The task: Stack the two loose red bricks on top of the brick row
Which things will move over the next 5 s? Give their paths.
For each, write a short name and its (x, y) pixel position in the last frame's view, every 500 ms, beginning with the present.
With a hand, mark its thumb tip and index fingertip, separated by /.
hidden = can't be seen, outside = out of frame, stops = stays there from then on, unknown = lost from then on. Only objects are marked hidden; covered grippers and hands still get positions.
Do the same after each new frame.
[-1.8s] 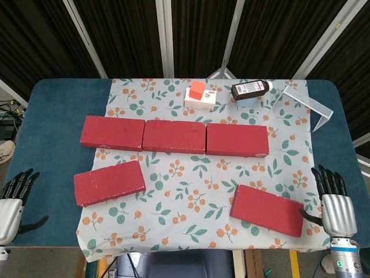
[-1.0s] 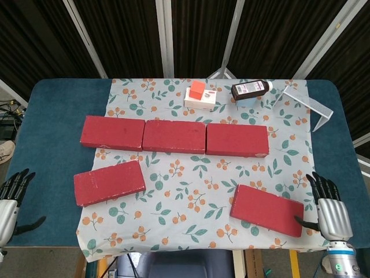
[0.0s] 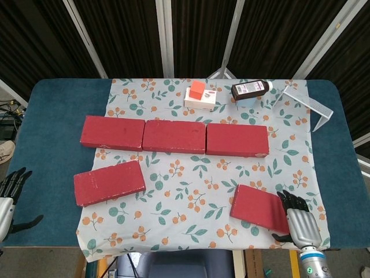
red brick: (267, 211) (267, 211) (267, 211) (267, 210) (268, 208) (265, 187) (245, 151) (210, 135) (204, 131) stops
left robot hand: (43, 215)/(32, 171) (44, 214)/(33, 170) (45, 215)/(35, 171) (47, 215)/(37, 171) (47, 215)/(37, 171) (47, 212)/(37, 169) (45, 207)/(34, 164) (42, 205)/(29, 163) (43, 205)/(31, 163) stops
right robot hand: (272, 234)/(277, 192) (261, 232)/(264, 191) (259, 228)/(262, 188) (258, 226)/(261, 186) (258, 224)/(261, 186) (256, 205)/(257, 166) (236, 170)/(234, 130) (205, 151)/(198, 114) (199, 146)/(192, 111) stops

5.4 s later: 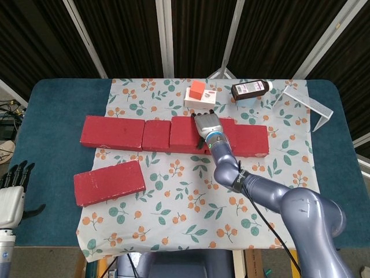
left robot hand: (46, 204)/(35, 163) (46, 204)/(35, 163) (46, 204)/(36, 163) (45, 204)/(35, 163) (46, 204)/(35, 163) (47, 205)/(36, 163) (49, 206)/(40, 163) (62, 204)/(51, 162) (74, 204)/(69, 161) (88, 196)/(87, 155) (105, 197)/(108, 159)
right robot hand: (197, 148)/(192, 114) (197, 148)/(192, 114) (197, 148)/(192, 114) (200, 148)/(193, 113) (205, 148)/(197, 111) (216, 151)/(209, 111) (266, 169)/(268, 124) (291, 203)/(301, 159) (289, 214)/(299, 173) (293, 214)/(305, 172) (295, 214)/(308, 172)

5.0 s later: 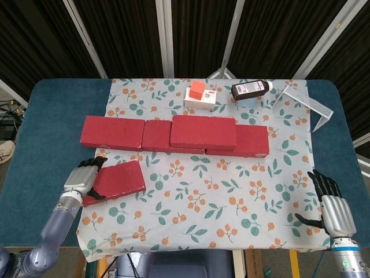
red brick: (110, 183) (110, 183) (110, 183) (110, 183) (109, 182) (107, 174) (114, 158) (117, 124) (123, 118) (130, 122) (135, 126)
left robot hand: (105, 197)/(108, 159) (112, 199)/(115, 162) (114, 200)/(118, 162) (114, 200)/(118, 162) (113, 198)/(118, 161) (111, 191)/(115, 153) (116, 174)/(126, 138) (119, 139)/(133, 105) (126, 133)/(142, 101) (131, 137)/(146, 105) (135, 140)/(151, 109)
right robot hand: (295, 214)/(308, 172) (297, 213)/(310, 171) (298, 212)/(311, 170) (298, 212)/(311, 170) (298, 212)/(311, 170) (297, 212)/(311, 170) (299, 210)/(313, 169) (303, 207)/(319, 168) (305, 207)/(323, 168) stops

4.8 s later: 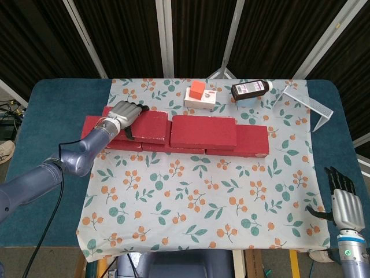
red brick: (134, 125) (138, 127) (139, 126) (140, 127) (138, 125) (138, 126) (140, 127) stops
left robot hand: (134, 139)/(149, 108) (138, 141)/(154, 111) (139, 140)/(155, 110) (140, 141)/(156, 111) (138, 139)/(154, 109) (138, 139)/(154, 109) (140, 141)/(156, 110) (141, 142)/(156, 111) stops

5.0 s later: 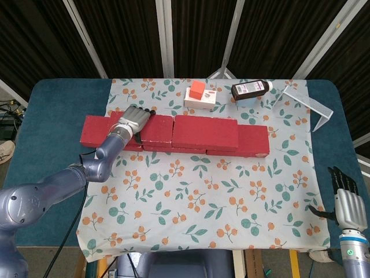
left robot hand: (141, 144)/(156, 112) (141, 144)/(156, 111) (142, 144)/(156, 111) (139, 142)/(154, 108) (120, 141)/(132, 106) (98, 147)/(106, 115) (97, 152)/(105, 123) (99, 154)/(107, 125) (100, 154)/(107, 126) (103, 155)/(109, 127) (102, 154)/(107, 131)

